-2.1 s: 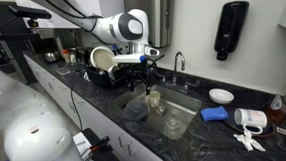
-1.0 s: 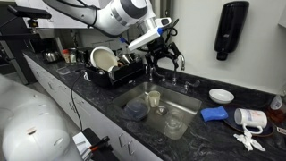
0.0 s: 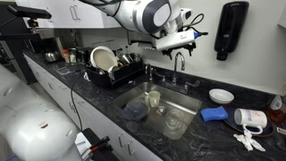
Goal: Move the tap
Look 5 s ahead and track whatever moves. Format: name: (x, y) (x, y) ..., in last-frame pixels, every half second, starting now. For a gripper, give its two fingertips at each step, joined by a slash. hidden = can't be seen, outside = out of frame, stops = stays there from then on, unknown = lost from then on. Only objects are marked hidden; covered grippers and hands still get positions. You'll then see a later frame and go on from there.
gripper: (190, 54)/(173, 58) (185, 49)/(169, 54) (190, 50)/(175, 56) (188, 48)/(174, 54) (189, 58)/(176, 61) (193, 60)/(180, 63) (186, 59)/(174, 61) (183, 59)/(172, 60) (181, 58)/(170, 60) (179, 57)/(168, 59) (179, 57)/(168, 59)

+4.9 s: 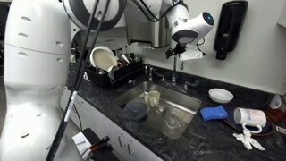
gripper: (179, 57)/(168, 59) (179, 57)/(168, 59) (182, 60)/(171, 59) (184, 63)/(172, 62) (182, 62)/(169, 61) (181, 62)/(169, 61) (181, 62)/(169, 61) (181, 62)/(169, 61) (181, 62)/(169, 61) (183, 63)/(170, 62) (185, 67)/(175, 66)

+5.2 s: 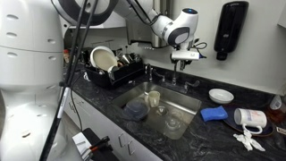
chrome gooseneck tap: (177, 65) (176, 65) (174, 65) (172, 65) (171, 64) stops
gripper: (184, 68)/(176, 67) (182, 67)/(178, 67) (172, 67)/(169, 66) (170, 66)/(165, 66) (170, 67)/(160, 66) (165, 66)/(154, 65) (159, 63)/(147, 61) (162, 65)/(149, 63) (167, 66)/(154, 65) (163, 63)/(151, 62) (163, 62)/(151, 61)

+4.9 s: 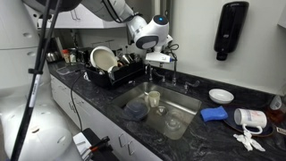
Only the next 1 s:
gripper: (163, 62)/(151, 61) (167, 64)/(155, 63) (166, 70)/(154, 68)

